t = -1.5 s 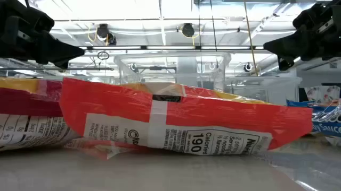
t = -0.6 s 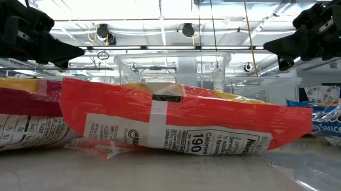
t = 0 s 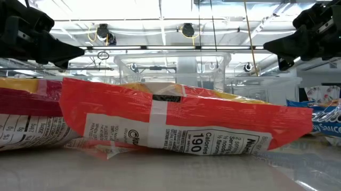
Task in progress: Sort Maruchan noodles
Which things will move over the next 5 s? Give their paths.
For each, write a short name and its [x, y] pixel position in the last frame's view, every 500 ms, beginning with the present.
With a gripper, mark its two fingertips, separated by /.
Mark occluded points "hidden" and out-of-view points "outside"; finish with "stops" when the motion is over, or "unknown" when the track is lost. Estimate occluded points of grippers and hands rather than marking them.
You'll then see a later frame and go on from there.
robot's left gripper: [84, 54]/[82, 53] [84, 54]/[82, 53] [84, 54]/[82, 53] [84, 54]/[82, 53] [84, 54]/[82, 53] [84, 54]/[82, 53] [84, 54]/[82, 53] [84, 53]/[82, 52] [82, 23]/[81, 21] outside outside

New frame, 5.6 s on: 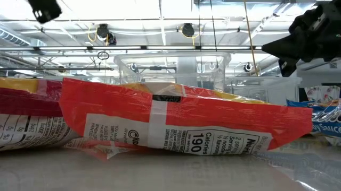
maroon and yellow ramen packet: hidden hidden hidden hidden hidden hidden hidden hidden [52, 91] [78, 76] [93, 57]
robot's left gripper: [60, 18]/[59, 15] [52, 55]/[51, 53] [49, 68]/[48, 67] [32, 85]/[31, 84] [36, 102]/[28, 98] [39, 115]/[26, 115] [27, 119]/[16, 118] [28, 115]/[28, 115] [74, 74]/[74, 74] [96, 58]/[96, 58] [109, 25]/[109, 25]
robot's right gripper: [262, 52]/[262, 52] [254, 21]/[254, 21] [219, 1]/[219, 1] [210, 1]/[210, 1] [210, 2]/[210, 2] [210, 1]/[210, 1] [210, 1]/[210, 1] outside outside [157, 19]/[157, 19] [142, 27]/[142, 27]

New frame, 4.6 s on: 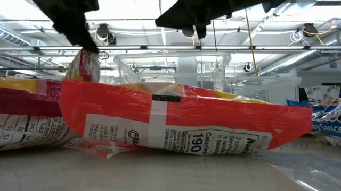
maroon and yellow ramen packet: [84, 73] [95, 53] [106, 34] [124, 23] [142, 14] [161, 6] [166, 3] [166, 2] [164, 3] [168, 3] [186, 3]
robot's left gripper: [99, 52]/[99, 52] [113, 16]/[113, 16] [120, 2]/[120, 2] outside outside outside outside outside outside outside outside
robot's right gripper: [155, 24]/[155, 24] [135, 20]/[135, 21] [119, 13]/[132, 24] [113, 23]/[135, 34] [142, 18]/[163, 19] outside outside outside outside outside [179, 1]/outside

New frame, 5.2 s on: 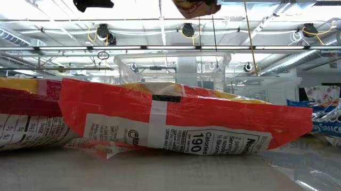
maroon and yellow ramen packet: [196, 3] [219, 15] [227, 33] [232, 63] [236, 80] [238, 83] hidden hidden hidden hidden hidden
clear plastic bin: [172, 86] [172, 86] [172, 86] [172, 86] [172, 86] [172, 86] [172, 86] [172, 86] [172, 86] [173, 86] [179, 85]
robot's left gripper: [114, 6]/outside [115, 18]/[114, 13] [111, 24]/[110, 20] [116, 23]/[116, 20] [116, 26]/[116, 24] [112, 32]/[112, 29] [111, 28]/[110, 25] [110, 28]/[109, 24] [109, 28]/[108, 21] [110, 27]/[108, 21] [113, 22]/[111, 16]
robot's right gripper: outside [220, 10]/[228, 6] [216, 29]/[223, 29] [227, 58]/[234, 59] [228, 72]/[237, 71] [228, 71]/[239, 70] [231, 65]/[242, 63] [217, 38]/[227, 43] [212, 32]/[217, 38] [215, 45]/[219, 51] [250, 37]/[248, 50]

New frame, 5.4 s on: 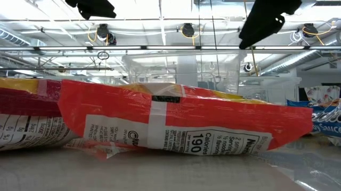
clear plastic bin: [184, 84] [184, 85] [184, 86] [183, 86] [176, 86] [171, 86] stops
robot's left gripper: [116, 17]/[114, 11] [114, 27]/[112, 23] [116, 64]/[115, 64] [124, 77]/[120, 77] [118, 64]/[112, 62] [109, 63]/[100, 60] [116, 69]/[110, 68] [106, 73]/[99, 73] [96, 60]/[89, 58] [98, 58]/[91, 55] [98, 58]/[91, 55]
robot's right gripper: [238, 37]/[239, 46] [239, 39]/[240, 46] [244, 52]/[245, 54] [240, 76]/[241, 75] [224, 82]/[225, 81] [222, 80]/[223, 79] [222, 79]/[223, 78] [225, 75]/[226, 75] [263, 77]/[265, 81] [304, 73]/[300, 81] [335, 107]/[320, 110]

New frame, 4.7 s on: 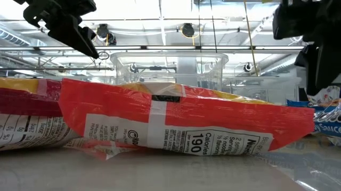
blue ramen packet: hidden hidden hidden [271, 98] [238, 49] [210, 11] [201, 6] [192, 0] [189, 5] [184, 28] [174, 37]
robot's left gripper: [98, 58]/[91, 55] [98, 58]/[91, 55] [98, 58]/[91, 55] [98, 58]/[91, 56] [98, 58]/[91, 55] [102, 54]/[95, 51] [117, 35]/[113, 30] outside [146, 4]/outside [143, 11]/[143, 0] [123, 19]/[122, 11]
robot's right gripper: [317, 85]/[310, 92] [331, 120]/[317, 121] [322, 126]/[321, 126] [291, 80]/[291, 80] [243, 18]/[243, 18] outside outside outside outside outside [180, 26]/[180, 26]

